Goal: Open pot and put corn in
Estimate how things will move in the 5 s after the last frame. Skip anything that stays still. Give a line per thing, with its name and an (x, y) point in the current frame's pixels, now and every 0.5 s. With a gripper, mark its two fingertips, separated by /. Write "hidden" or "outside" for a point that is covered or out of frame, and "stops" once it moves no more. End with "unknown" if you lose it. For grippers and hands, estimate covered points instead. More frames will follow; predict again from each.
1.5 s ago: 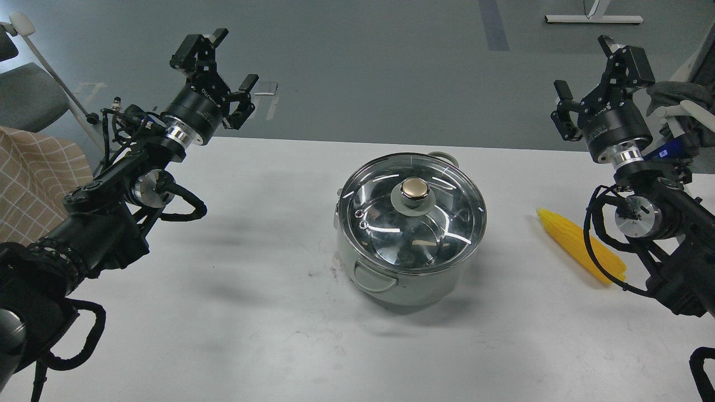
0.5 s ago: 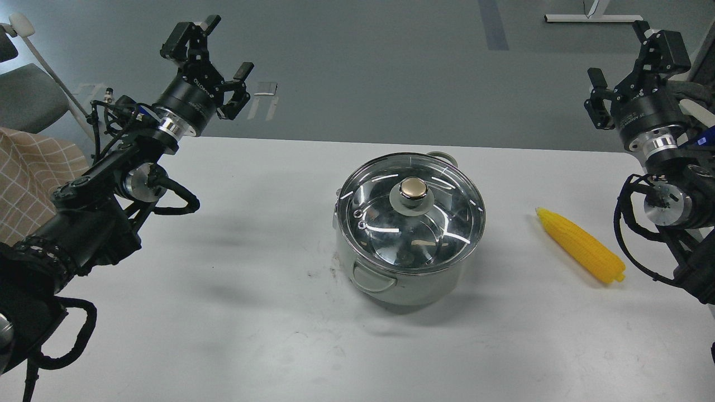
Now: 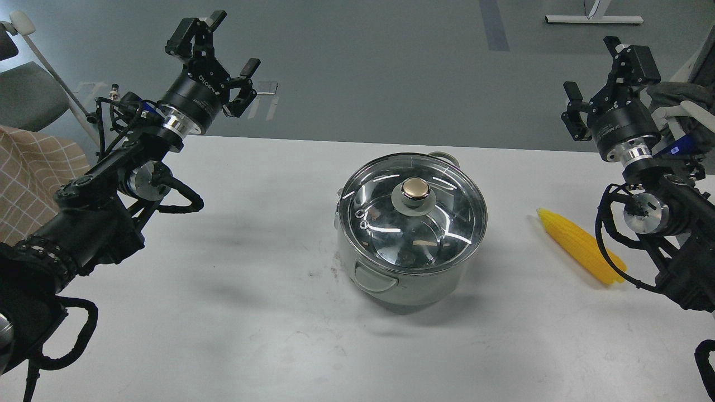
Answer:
glass pot lid with brass knob: (412, 212) (412, 212) (412, 212) (412, 212) (412, 212) (412, 212) (412, 212) (427, 200) (367, 190) (257, 212) (191, 232)
robot's left gripper: (219, 15)/(253, 58) (222, 1)/(255, 48) outside (423, 133)/(397, 87) (444, 188)/(422, 145) (440, 205)/(418, 163) (431, 205)/(416, 179) (437, 189)/(434, 185) (338, 91)/(335, 85) (208, 183)/(203, 175) (189, 216)/(182, 211)
robot's right gripper: (610, 43)/(571, 84) (607, 44)/(568, 85) (628, 42)/(589, 84) (636, 47)/(596, 89) (631, 52)/(592, 94) (630, 57)/(591, 98) (627, 62)/(589, 102) (621, 66)/(584, 106) (626, 66)/(589, 106) (622, 67)/(585, 107) (623, 72)/(586, 112)

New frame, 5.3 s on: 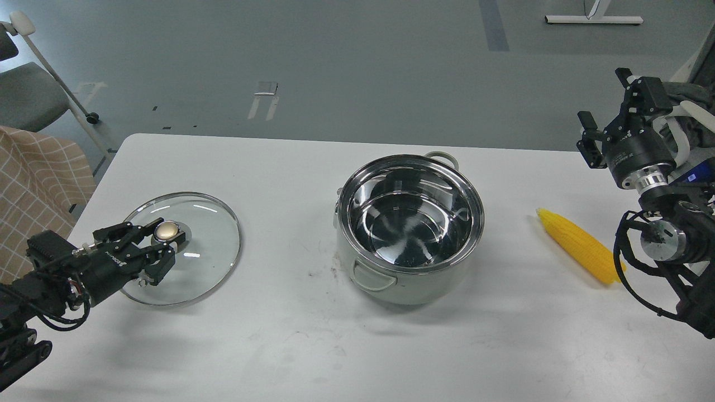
yellow corn cob: (582, 246) (582, 246) (582, 246) (582, 246) (582, 246) (582, 246) (586, 230) (549, 156) (462, 156) (424, 198) (414, 216)
robot's left gripper: (180, 231)/(172, 226) (189, 243)/(164, 227) (187, 207)/(152, 189) (155, 40)/(134, 56) outside/(175, 13) outside/(181, 7) outside/(180, 3) outside/(179, 1) outside/(184, 2) stops
robot's right gripper: (621, 74)/(584, 113) (621, 74)/(584, 113) (625, 74)/(588, 113) (596, 94)/(600, 127) (609, 198)/(650, 186) (573, 246)/(606, 230) (580, 245)/(582, 244) (575, 149)/(578, 147) (444, 160)/(447, 155) (424, 210)/(427, 202) (412, 228)/(416, 218)

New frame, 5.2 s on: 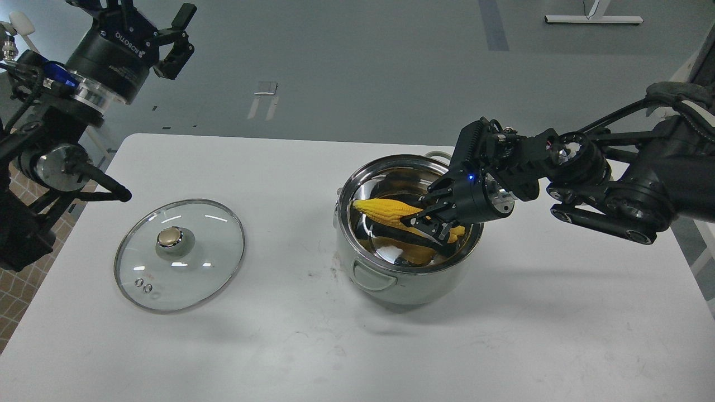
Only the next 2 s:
yellow corn cob: (409, 219) (407, 229) (408, 236) stops
robot's left gripper: outside/(187, 3) outside/(187, 1) outside/(187, 1) outside/(187, 2) outside/(218, 32)
robot's right gripper: (409, 230)/(415, 215) (410, 244)/(423, 211) (401, 225)/(419, 188) (439, 17)/(476, 10) outside/(541, 39)

